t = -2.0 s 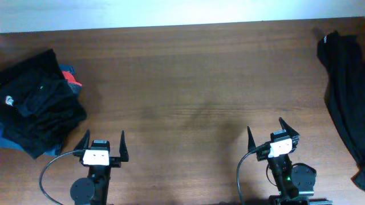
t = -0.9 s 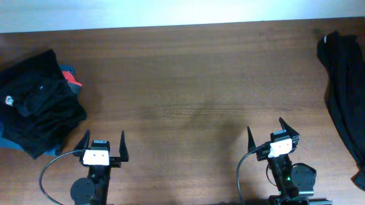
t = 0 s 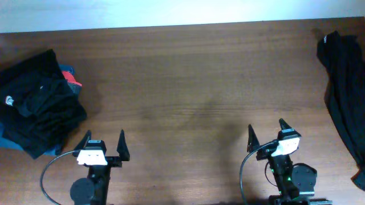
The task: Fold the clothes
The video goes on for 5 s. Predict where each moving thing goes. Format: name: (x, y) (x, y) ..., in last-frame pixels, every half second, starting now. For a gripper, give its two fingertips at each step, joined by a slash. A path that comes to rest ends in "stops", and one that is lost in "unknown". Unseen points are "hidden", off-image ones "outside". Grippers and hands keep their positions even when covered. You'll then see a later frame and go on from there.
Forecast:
black T-shirt with white logo: (349, 100) (349, 100) (349, 100) (349, 100) (349, 100) (349, 100) (297, 96) (261, 110) (253, 114) (252, 114) (241, 110)
robot's left gripper: (90, 131)/(120, 131) (80, 110)/(113, 108) (90, 102)/(119, 99) (91, 102)/(120, 99) (91, 102)/(120, 99) (91, 102)/(120, 99) (90, 99)/(119, 96) (87, 90)/(117, 88) (107, 81)/(135, 83) (175, 79)/(196, 86) (199, 89)/(218, 100)
robot's right gripper: (251, 126)/(280, 120) (260, 105)/(290, 105) (263, 83)/(293, 84) (309, 92)/(333, 100) (316, 96)/(338, 105) (329, 101)/(329, 101) (243, 91)/(243, 91) (216, 137)/(217, 137) (217, 124)/(224, 118) (285, 84)/(311, 91) (297, 87)/(320, 95)

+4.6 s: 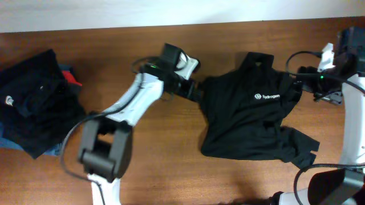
black T-shirt with white logo: (252, 114) (239, 109) (225, 105) (188, 102) (179, 101) (182, 99) (189, 93) stops
robot's left gripper: (183, 84)/(204, 92) (204, 89)/(220, 99) (181, 81)/(181, 81) (115, 86)/(115, 86) stops
robot's right gripper: (292, 87)/(317, 94) (298, 87)/(319, 95) (301, 89)/(316, 94) (292, 98)/(307, 102) (243, 115)/(252, 114) (234, 128)/(237, 127) (260, 90)/(268, 92) (256, 90)/(280, 94) (238, 119)/(261, 121) (226, 125)/(246, 123) (235, 122)/(235, 122)

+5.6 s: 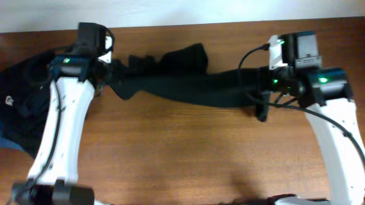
black T-shirt with white logo: (188, 81) (185, 90) (184, 96) (186, 97) (186, 97) (186, 97) (187, 95) (189, 92) (189, 90) (190, 92) (191, 87)
robot's left gripper: (109, 75)/(109, 75) (97, 60)/(97, 60) (109, 64)/(109, 64) (129, 68)/(129, 68) (129, 69)/(129, 69) (129, 68)/(129, 68) (129, 70)/(129, 70) (107, 48)/(107, 48) (82, 45)/(82, 45) (74, 60)/(74, 60) (88, 51)/(88, 51)
robot's right gripper: (264, 76)/(264, 76) (271, 96)/(271, 96) (253, 90)/(253, 90) (250, 92)/(262, 93) (230, 108)/(240, 107) (231, 103)/(236, 102) (240, 90)/(240, 90) (269, 53)/(269, 53) (294, 56)/(294, 56) (304, 65)/(304, 65) (293, 59)/(293, 59)

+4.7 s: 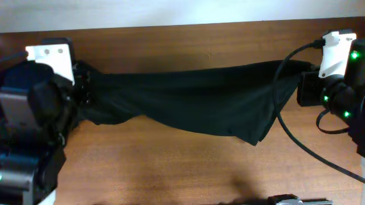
black T-shirt with white logo: (192, 99) (191, 79) (191, 73) (191, 76) (191, 79) (192, 84) (191, 90) (188, 98) (185, 101) (181, 99) (183, 99)
robot's left gripper: (74, 66)/(74, 66) (109, 30)/(109, 30) outside (124, 72)/(124, 72) (131, 106)/(131, 106) (131, 116)/(131, 116) (131, 121)/(131, 121) (128, 142)/(131, 143) (123, 133)/(135, 133) (123, 76)/(129, 76) (125, 81)/(130, 81)
robot's right gripper: (305, 70)/(305, 70) (282, 42)/(282, 42) (286, 4)/(286, 4) (275, 76)/(275, 76) (271, 118)/(272, 118) (277, 120)/(278, 120) (280, 127)/(280, 127) (274, 143)/(275, 143) (274, 142)/(274, 142) (266, 98)/(266, 98) (273, 131)/(273, 131)

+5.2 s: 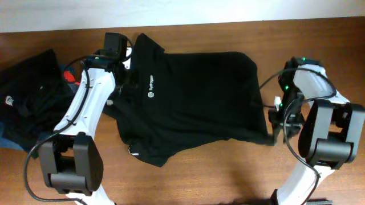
black T-shirt with white logo: (185, 100) (185, 101) (185, 101) (185, 101) (187, 100) (196, 97) (204, 94) stops
robot's left gripper: (125, 82)/(130, 82) (125, 82)/(130, 82) (128, 82)/(134, 82) (128, 84)/(134, 84) (128, 84)/(134, 84) (128, 84)/(134, 84) (127, 91)/(134, 91) (133, 123)/(138, 123) (138, 139)/(149, 140) (140, 147)/(152, 150) (143, 144)/(153, 147)
robot's right gripper: (275, 142)/(284, 143) (273, 112)/(277, 113) (240, 81)/(259, 81) (238, 66)/(259, 64) (245, 68)/(251, 67) (266, 45)/(268, 45) (259, 57)/(283, 58) (268, 85)/(297, 85) (274, 100)/(303, 103) stops

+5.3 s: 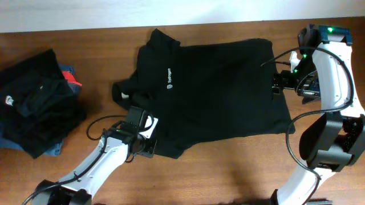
black T-shirt with white logo: (204, 94) (204, 98) stops
robot's left gripper: (147, 145)/(150, 146) (161, 161)/(161, 161) (159, 167)/(159, 167) (154, 154)/(154, 154) (154, 150)/(155, 150) (154, 150)/(155, 150) (156, 144)/(156, 144) (155, 143)/(155, 143) stops
robot's right gripper: (273, 99)/(302, 103) (273, 99)/(302, 102) (273, 102)/(302, 106) (292, 116)/(318, 129) (281, 127)/(299, 143) (281, 135)/(291, 143) (295, 133)/(295, 133) (291, 131)/(303, 139) (289, 134)/(300, 142) (284, 127)/(295, 136) (286, 137)/(286, 137)

